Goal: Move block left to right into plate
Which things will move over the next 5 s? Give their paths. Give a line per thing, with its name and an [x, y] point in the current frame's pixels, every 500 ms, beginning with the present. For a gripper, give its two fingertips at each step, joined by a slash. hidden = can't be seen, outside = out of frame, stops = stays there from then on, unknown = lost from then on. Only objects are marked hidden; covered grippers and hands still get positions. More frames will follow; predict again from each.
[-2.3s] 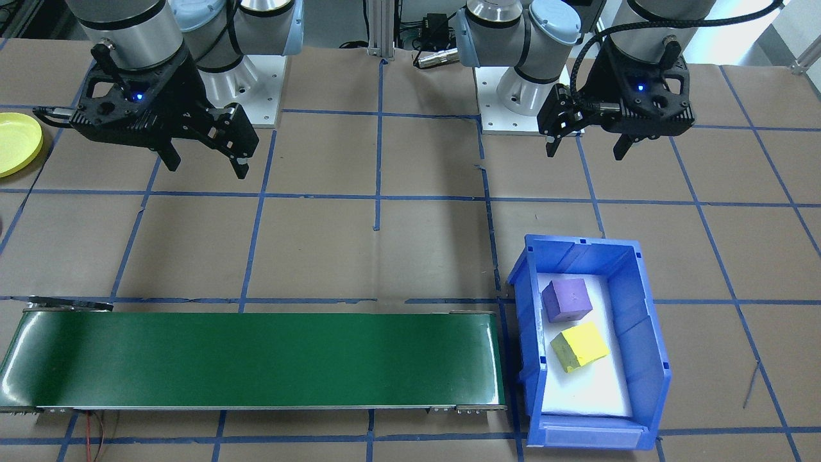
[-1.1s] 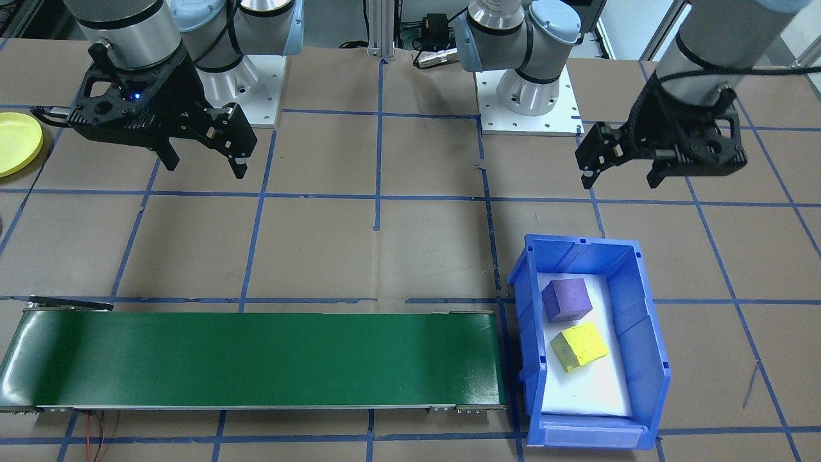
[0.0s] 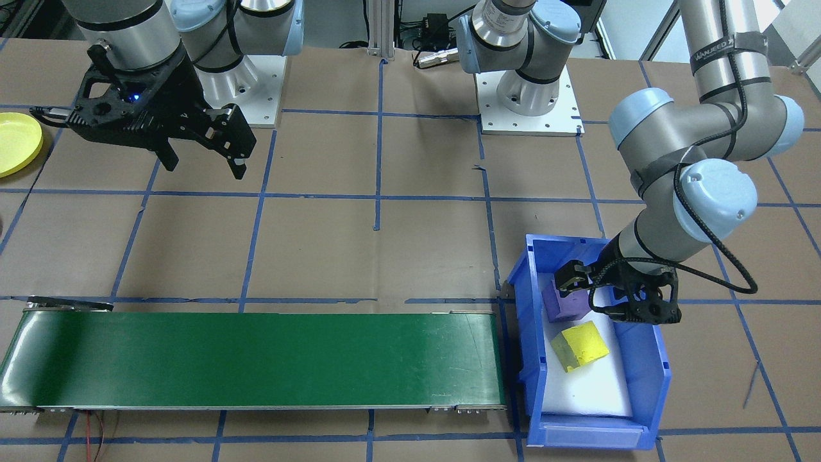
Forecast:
purple block: [567, 299] [567, 299] [575, 298] [579, 297] [566, 294] [529, 309] [487, 327] [447, 343] [428, 344] [408, 346] [388, 346]
robot's left gripper: [614, 294]/[564, 293] [599, 301]/[554, 301] [571, 301]/[563, 300] [593, 294]/[584, 294] [578, 288]/[569, 288] [507, 312]/[496, 311] [479, 336]/[451, 334] [478, 336]/[423, 331] [492, 324]/[432, 318] [591, 334]/[531, 339] [631, 335]/[581, 348]

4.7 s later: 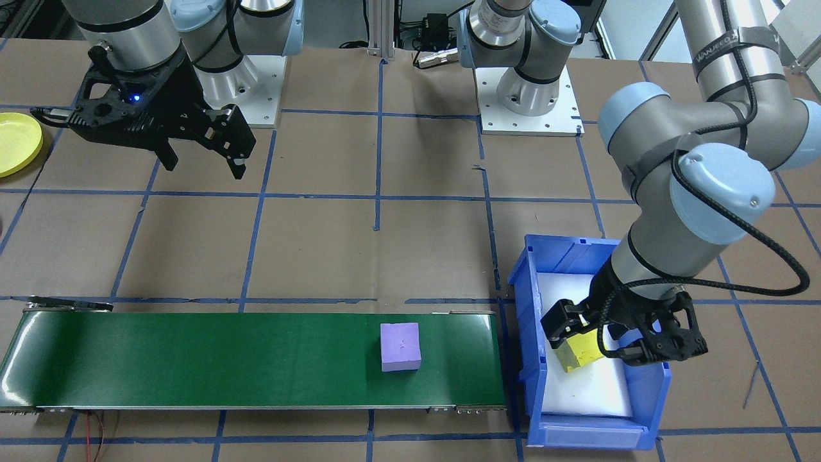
purple block: [400, 346] [379, 346] [358, 346] [338, 346] [318, 347] [298, 347] [277, 347] [256, 348] [234, 348] [212, 348] [191, 348]
yellow block: [580, 346] [580, 346] [580, 346] [585, 348] [594, 351] [540, 347] [485, 344] [446, 341] [433, 340] [415, 340] [395, 340]
robot's left gripper: [611, 334]/[555, 343] [631, 340]/[584, 353] [598, 346]/[571, 356] [586, 349]/[573, 354] [607, 348]/[591, 352] [537, 333]/[518, 336] [469, 333]/[448, 333] [478, 341]/[425, 336] [485, 321]/[430, 317] [544, 241]/[485, 241] [593, 187]/[532, 190]

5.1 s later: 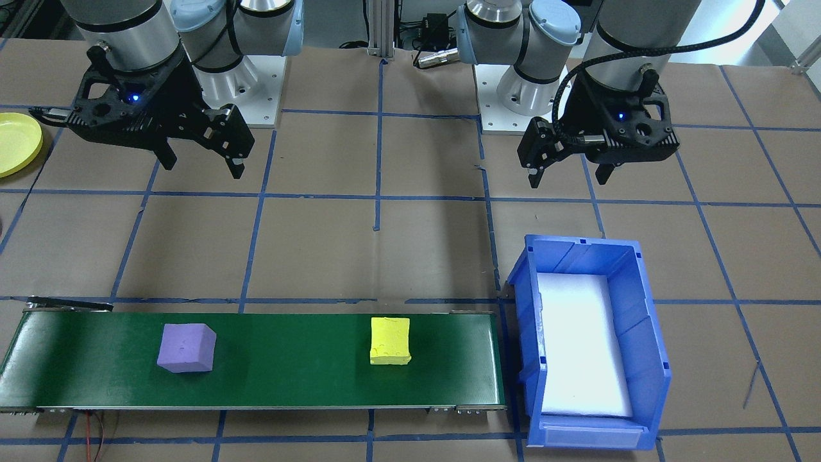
purple block: [186, 348] [165, 348] [143, 348] [121, 348] [99, 349] [76, 349] [37, 343] [1, 338] hidden hidden hidden
yellow block: [390, 340] [369, 341] [348, 341] [327, 341] [306, 341] [284, 341] [262, 341] [240, 341] [219, 341] [198, 341] [177, 341]
robot's left gripper: [597, 181]/[535, 184] [599, 172]/[537, 175] [603, 181]/[542, 183] [619, 182]/[558, 184] stops
robot's right gripper: [238, 173]/[175, 165] [219, 180]/[157, 170] [203, 210]/[147, 196] [138, 263]/[80, 250] [101, 319]/[45, 317] [107, 337]/[60, 344] [88, 349]/[73, 351] outside outside outside outside

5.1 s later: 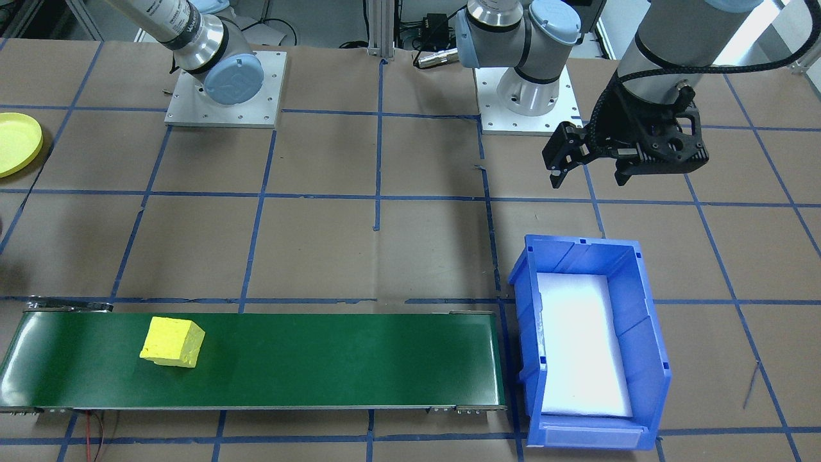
yellow block: [172, 341] [151, 341] [130, 341] [109, 341] [91, 341] [72, 339] [23, 311] [12, 244] [4, 172] [1, 135] [1, 139]
robot's right gripper: outside outside [21, 326]/outside [83, 348]/[44, 343] [102, 354]/[67, 347] [93, 351]/[77, 347] [38, 323]/[23, 320] outside outside [1, 137]/outside outside

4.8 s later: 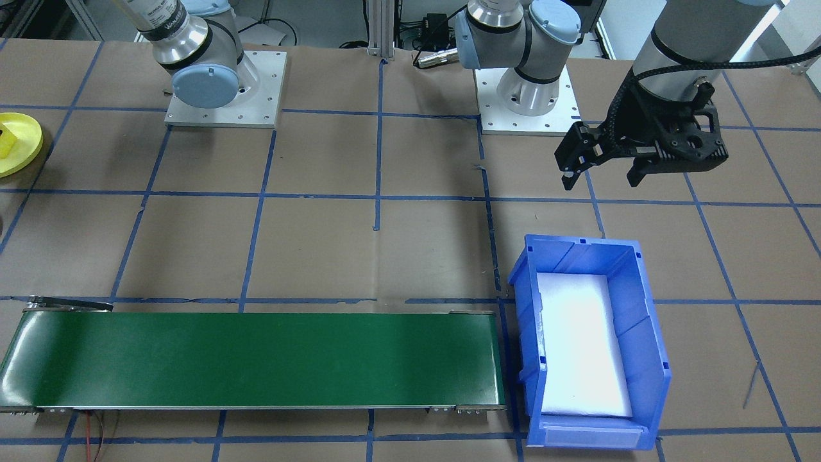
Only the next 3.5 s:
robot's right gripper: [2, 138]/outside outside outside outside [45, 141]/outside [193, 153]/[138, 134] [218, 165]/[160, 146] [220, 169]/[156, 157]

